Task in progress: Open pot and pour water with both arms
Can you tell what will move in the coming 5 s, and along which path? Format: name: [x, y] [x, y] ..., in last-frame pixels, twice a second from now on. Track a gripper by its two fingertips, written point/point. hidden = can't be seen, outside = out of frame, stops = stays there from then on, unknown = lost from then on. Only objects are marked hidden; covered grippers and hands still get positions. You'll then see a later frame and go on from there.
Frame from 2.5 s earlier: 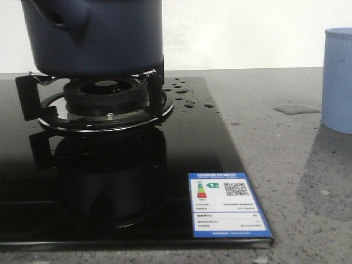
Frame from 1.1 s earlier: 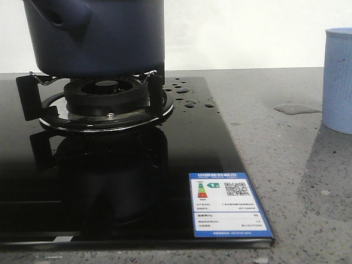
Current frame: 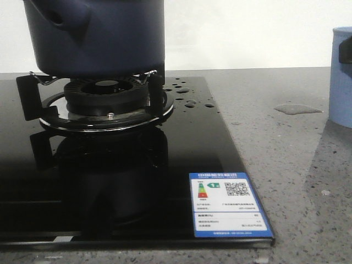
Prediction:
light blue ribbed cup: [342, 78] [340, 78] [339, 78] hidden hidden hidden hidden hidden hidden hidden [336, 34]
right gripper: [340, 53]/[351, 47] [327, 59]/[348, 51] [325, 63]/[347, 54] outside outside outside outside outside outside outside [307, 13]/[333, 8]

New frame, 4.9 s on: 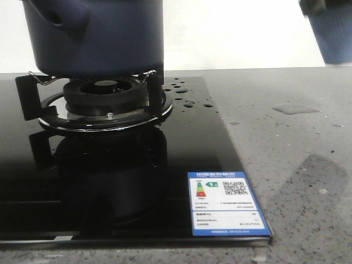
light blue ribbed cup: [334, 30] [343, 52] [340, 74] stops
right gripper: [303, 7]/[330, 2] [323, 37]/[344, 31] [315, 44]/[337, 36] [313, 40]/[334, 29] outside outside outside outside outside outside outside

